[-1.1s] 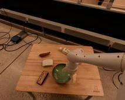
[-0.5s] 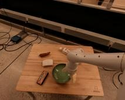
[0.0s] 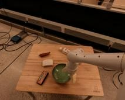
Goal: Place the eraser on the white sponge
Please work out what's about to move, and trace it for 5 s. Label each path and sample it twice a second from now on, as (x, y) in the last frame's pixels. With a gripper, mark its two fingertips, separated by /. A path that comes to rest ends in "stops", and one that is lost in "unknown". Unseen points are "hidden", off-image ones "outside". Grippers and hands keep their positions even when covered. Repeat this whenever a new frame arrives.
robot's right gripper: (72, 83)/(62, 73) (72, 83)/(62, 73) (72, 83)/(62, 73) (66, 81)/(55, 72) (57, 84)/(44, 76) (49, 86)/(34, 81) (45, 84)/(32, 80) (47, 81)/(34, 78) (46, 80)/(36, 78) (43, 80)/(40, 79) (42, 78)/(41, 78)

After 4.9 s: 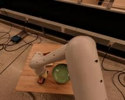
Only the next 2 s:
black eraser with orange label: (43, 77) (42, 72) (43, 65) (45, 63) (47, 60)
robot's right gripper: (42, 78)/(42, 78) (41, 73)/(40, 73) (43, 66)/(42, 66) (44, 63)/(43, 63) (46, 61)/(45, 61)

